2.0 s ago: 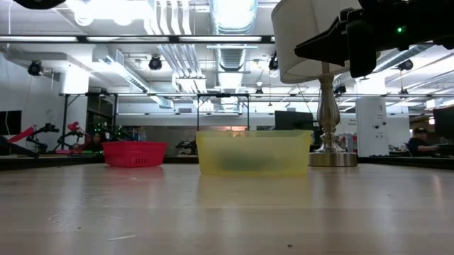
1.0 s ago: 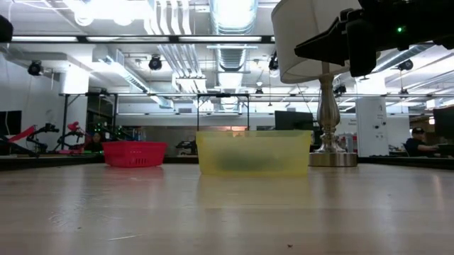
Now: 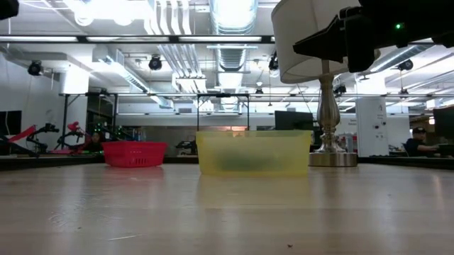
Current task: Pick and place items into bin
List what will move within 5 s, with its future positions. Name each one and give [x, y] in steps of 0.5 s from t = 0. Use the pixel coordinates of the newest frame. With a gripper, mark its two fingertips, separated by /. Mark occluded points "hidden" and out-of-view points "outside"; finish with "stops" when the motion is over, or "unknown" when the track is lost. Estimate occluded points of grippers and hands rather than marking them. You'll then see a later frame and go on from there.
robot's left gripper: outside outside outside/[132, 0] [167, 22]/[161, 24] [188, 32]/[183, 34] [207, 40]/[202, 41] [220, 67]/[216, 69] [220, 71]/[216, 74] [219, 72]/[216, 73] [219, 74]/[215, 76] [214, 80]/[212, 81]

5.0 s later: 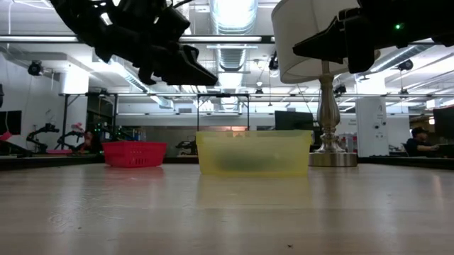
robot's left gripper: [214, 80]/[212, 81] [195, 77]/[195, 77] [174, 72]/[174, 72] [163, 73]/[163, 73] [146, 75]/[146, 75] [136, 80]/[136, 80] [130, 80]/[130, 80] [115, 79]/[115, 79] [113, 84]/[113, 84] stops
robot's right gripper: [292, 51]/[293, 50] [292, 51]/[293, 50] [292, 54]/[293, 52] [293, 54]/[293, 53] [293, 54]/[293, 53] [293, 54]/[293, 53] [293, 56]/[294, 54] [292, 54]/[293, 54] [278, 40]/[276, 43] [322, 76]/[322, 76] [336, 74]/[336, 74]

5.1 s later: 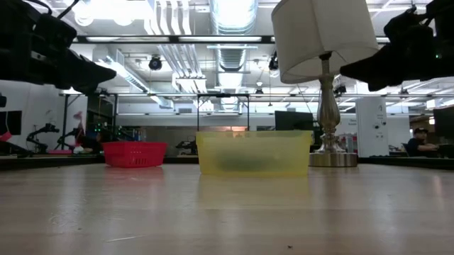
robot's left gripper: [113, 82]/[113, 82] [108, 71]/[108, 71] [111, 74]/[111, 74] [110, 71]/[110, 71] [111, 77]/[111, 77] [112, 82]/[112, 82] stops
robot's right gripper: [338, 72]/[338, 72] [348, 74]/[348, 74] [353, 65]/[353, 65] stops

